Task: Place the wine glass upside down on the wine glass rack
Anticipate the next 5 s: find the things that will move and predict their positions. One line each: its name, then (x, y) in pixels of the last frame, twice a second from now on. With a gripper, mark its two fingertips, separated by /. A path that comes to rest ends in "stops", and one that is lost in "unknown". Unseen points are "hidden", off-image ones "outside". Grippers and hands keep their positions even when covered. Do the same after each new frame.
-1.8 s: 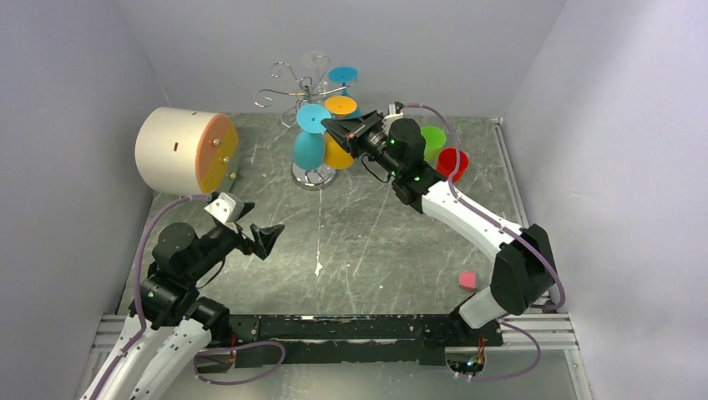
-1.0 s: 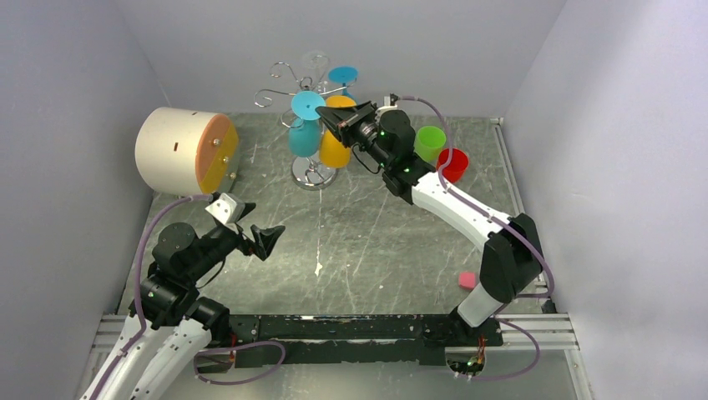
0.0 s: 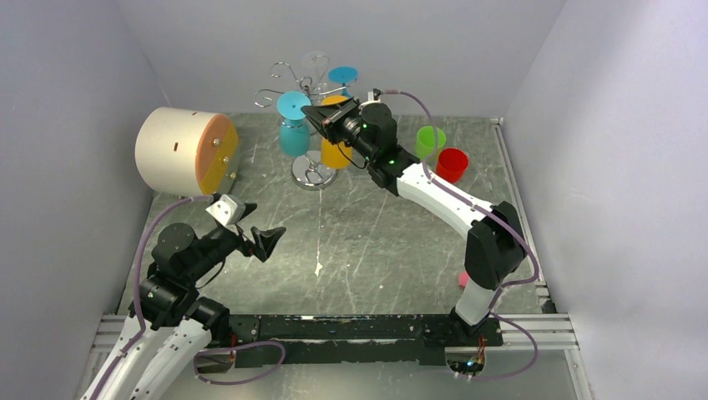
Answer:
teal wine glass: (293, 126) (291, 129) (289, 131) (291, 133) (293, 138) (295, 141) stops
robot's right gripper: (304, 109)/(304, 109) (300, 111)/(300, 112) (297, 113)/(297, 113) (299, 117)/(299, 117) (301, 121)/(301, 121) (306, 119)/(306, 120) (308, 121)/(309, 124) (315, 124)/(318, 131) (342, 131)/(354, 136) (368, 118)/(395, 120) (411, 134)/(426, 135)

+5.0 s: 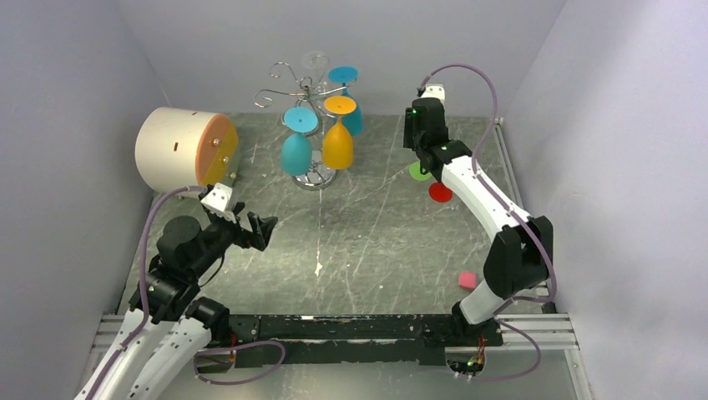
green wine glass: (428, 149) (428, 149) (429, 150) (431, 146) (427, 135) (420, 132) (399, 140) (359, 155) (337, 176) (326, 188) (318, 183)
robot's left gripper: (245, 203)/(276, 217) (243, 206)/(275, 217) (239, 206)/(272, 216) (239, 206)/(272, 216) (240, 206)/(272, 217) (262, 200)/(286, 228) (276, 195)/(289, 232) (280, 192)/(288, 227) (287, 197)/(292, 227) (292, 207)/(293, 220) (290, 218)/(290, 220)
robot's right gripper: (411, 134)/(426, 134) (413, 132)/(426, 132) (417, 140)/(422, 139) (417, 136)/(418, 136) (418, 124)/(418, 124) (425, 120)/(426, 120) (413, 127)/(414, 126) (377, 143)/(377, 143) (346, 166)/(346, 165) (337, 173)/(337, 173) (336, 174)/(339, 161)

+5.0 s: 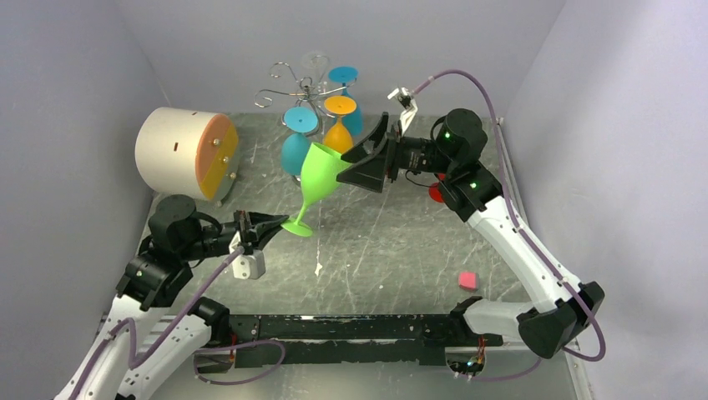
green wine glass: (317, 182) (265, 146) (227, 128) (236, 145) (249, 139) (252, 142) (257, 130) (263, 116) (271, 112) stops
robot's left gripper: (289, 218)/(289, 220) (274, 196)/(274, 197) (252, 158)/(252, 158) (253, 155)/(253, 155) (255, 141)/(256, 140) (248, 135)/(248, 134) (258, 130)/(258, 129) (261, 111)/(261, 111) (271, 106)/(271, 105) stops
robot's right gripper: (337, 176)/(340, 158) (358, 170)/(368, 143) (360, 161)/(376, 137) (365, 161)/(383, 136) (371, 163)/(391, 138) stops

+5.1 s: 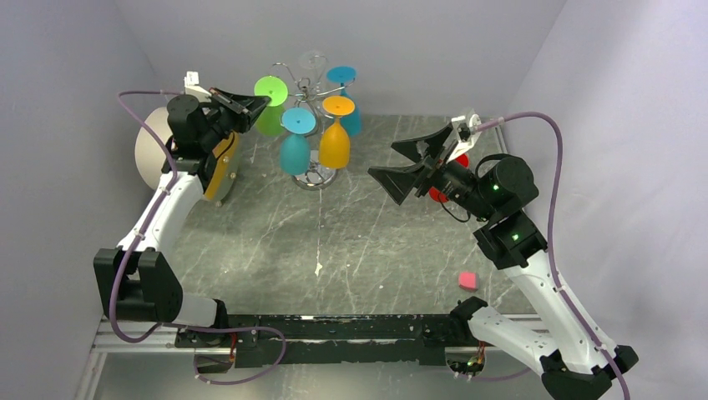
green wine glass: (270, 106) (260, 103) (258, 107) (260, 113) (263, 118) (266, 122) stops
red wine glass: (449, 172) (449, 172) (449, 172) (449, 172) (449, 172) (449, 172) (449, 172) (449, 172) (448, 169) (436, 164) (414, 168)
robot's left gripper: (268, 99)/(268, 98) (261, 95)/(262, 95) (258, 96)/(259, 94) (260, 108)/(262, 105) (247, 119)/(255, 105) (220, 141)/(245, 129) (244, 193)/(270, 193) (245, 197)/(272, 199) (244, 197)/(271, 200) (241, 196)/(267, 197) (234, 184)/(262, 193)
robot's right gripper: (370, 167)/(392, 143) (371, 167)/(393, 143) (371, 168)/(394, 143) (370, 168)/(393, 143) (371, 156)/(398, 140) (379, 155)/(414, 150) (430, 137)/(443, 137) (435, 149)/(444, 149) (434, 158)/(435, 158) (420, 156)/(421, 156) (409, 152)/(409, 151)

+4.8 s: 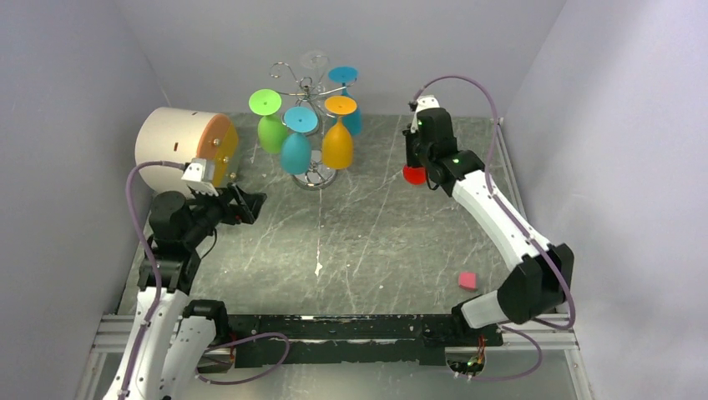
red wine glass: (425, 161) (391, 181) (348, 204) (323, 211) (317, 215) (311, 215) (290, 200) (251, 172) (213, 144) (190, 121) (204, 105)
robot's left gripper: (237, 190)/(264, 195) (235, 177)/(265, 197) (263, 193)/(281, 230) (278, 223)/(282, 262) (280, 237)/(281, 256) (283, 252)/(283, 254) (281, 249)/(281, 251) (273, 231)/(273, 232) (243, 188)/(244, 189) (208, 138)/(209, 138) (218, 105)/(219, 105)
robot's right gripper: (411, 151)/(411, 151) (385, 178)/(385, 178) (351, 199)/(351, 199) (330, 202)/(330, 202) (319, 208)/(319, 208) (315, 203)/(317, 197) (321, 202)/(330, 178) (333, 194)/(347, 169) (333, 190)/(349, 166) (336, 190)/(353, 165) (344, 193)/(362, 166)

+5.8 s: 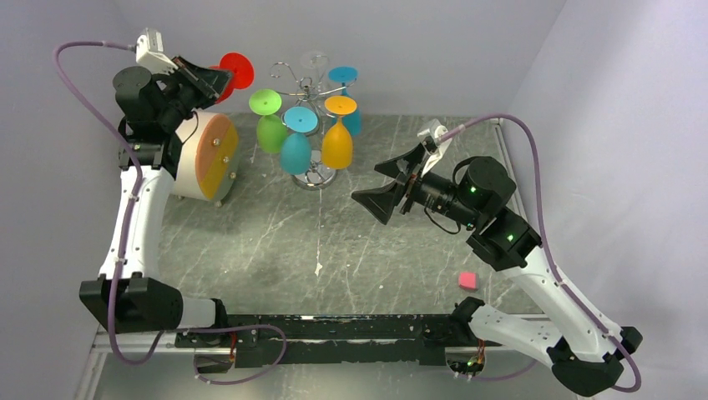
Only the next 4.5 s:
red wine glass: (227, 77) (246, 79) (255, 78) (261, 80) (266, 81) (271, 81) (276, 82) (281, 82) (283, 78) (283, 73)
robot's left gripper: (231, 73)/(231, 73) (249, 74)/(249, 73) (255, 71)/(256, 70) (262, 73)/(262, 73) (266, 73)/(267, 73) (270, 72)/(271, 72) (276, 73)/(276, 73) (279, 73)/(279, 72) (280, 66)/(280, 65) (278, 64)/(278, 63)

